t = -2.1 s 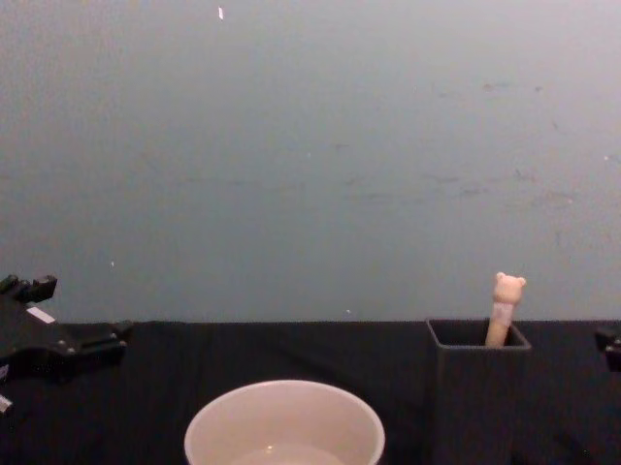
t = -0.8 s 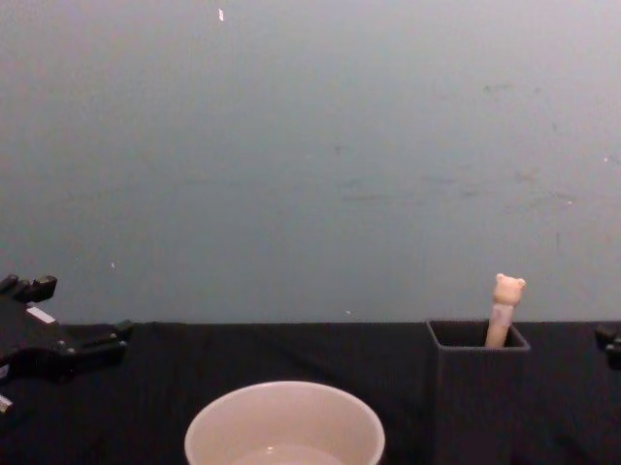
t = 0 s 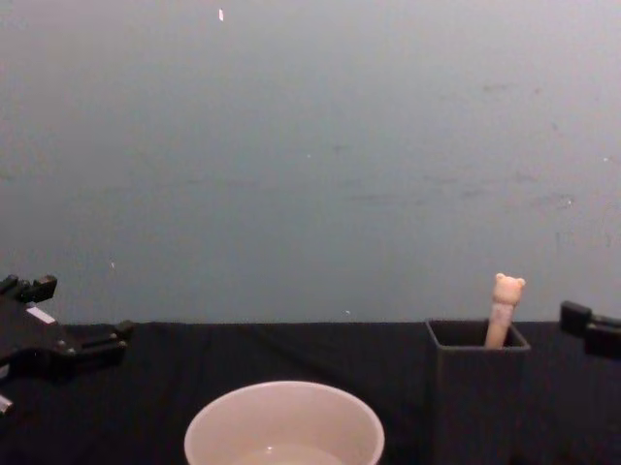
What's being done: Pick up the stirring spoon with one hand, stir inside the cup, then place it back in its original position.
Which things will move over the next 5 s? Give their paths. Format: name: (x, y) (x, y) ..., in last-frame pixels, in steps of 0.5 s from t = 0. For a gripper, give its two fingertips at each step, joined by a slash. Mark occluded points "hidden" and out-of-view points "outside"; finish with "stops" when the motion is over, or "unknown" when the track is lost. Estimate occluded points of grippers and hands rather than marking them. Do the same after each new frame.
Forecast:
metal spoon with pink bear handle: (489, 371) (489, 371) (489, 371) (489, 371) (489, 371) (490, 371) (492, 371) (491, 369) (494, 325) (500, 252) (456, 250)
robot's right gripper: (571, 316)/outside (506, 290)/(565, 269) (488, 292)/(544, 280) (480, 299)/(535, 288) (480, 299)/(534, 289) (487, 297)/(525, 290) (503, 295)/(516, 293) (503, 295)/(516, 292) (505, 271)/(517, 269) (531, 181)/(542, 182) (521, 90)/(532, 94)

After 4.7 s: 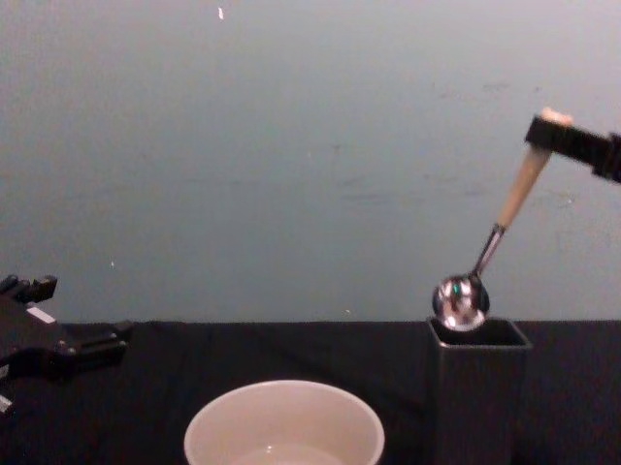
metal spoon with pink bear handle: (503, 223) (425, 268) (347, 314) (294, 372) (266, 383) (286, 384) (317, 386) (303, 406) (278, 398) (291, 367) (336, 376)
robot's right gripper: (537, 136)/(549, 139) (475, 100)/(486, 103) (358, 200)/(370, 196) (296, 284)/(308, 274) (256, 299)/(270, 290) (285, 272)/(299, 266) (325, 286)/(338, 279) (304, 317)/(318, 308) (260, 315)/(275, 306) (286, 281)/(300, 274) (333, 286)/(347, 280)

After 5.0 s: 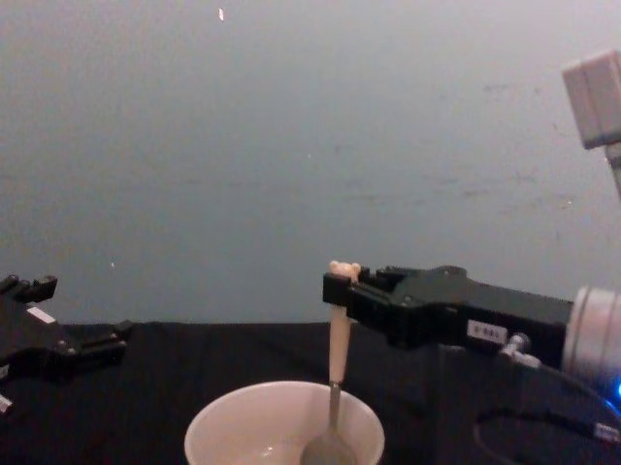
metal spoon with pink bear handle: (336, 376) (305, 389) (276, 388) (308, 361) (301, 357) (294, 353) (311, 319) (363, 257) (433, 208) (495, 205) (515, 240)
robot's right gripper: (333, 286)/(347, 280) (311, 316)/(324, 307) (270, 300)/(285, 292) (303, 272)/(317, 266) (336, 289)/(349, 282) (295, 282)/(310, 275) (313, 226)/(328, 223) (375, 164)/(389, 164) (456, 113)/(470, 115) (533, 105)/(547, 107) (547, 149)/(561, 151)

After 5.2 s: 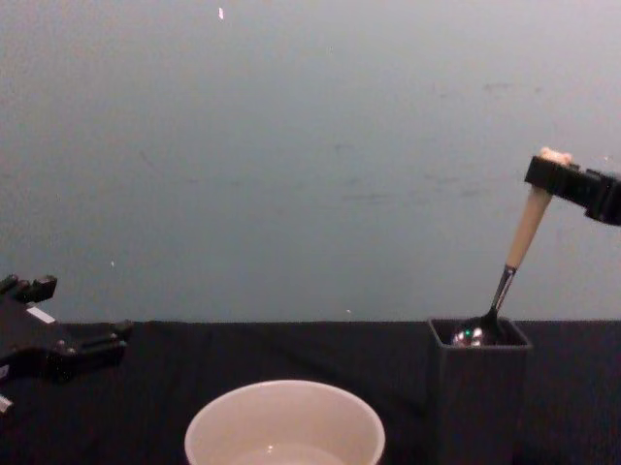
metal spoon with pink bear handle: (512, 260) (500, 311) (496, 346) (493, 359) (494, 363) (497, 364) (492, 369) stops
robot's right gripper: (539, 170)/(553, 171) (519, 223)/(532, 224) (512, 261)/(525, 262) (509, 277)/(522, 277) (507, 284)/(521, 284) (508, 283)/(521, 283) (491, 281)/(531, 281) (483, 280)/(542, 280) (540, 204)/(617, 199) (587, 308)/outside (589, 322)/outside

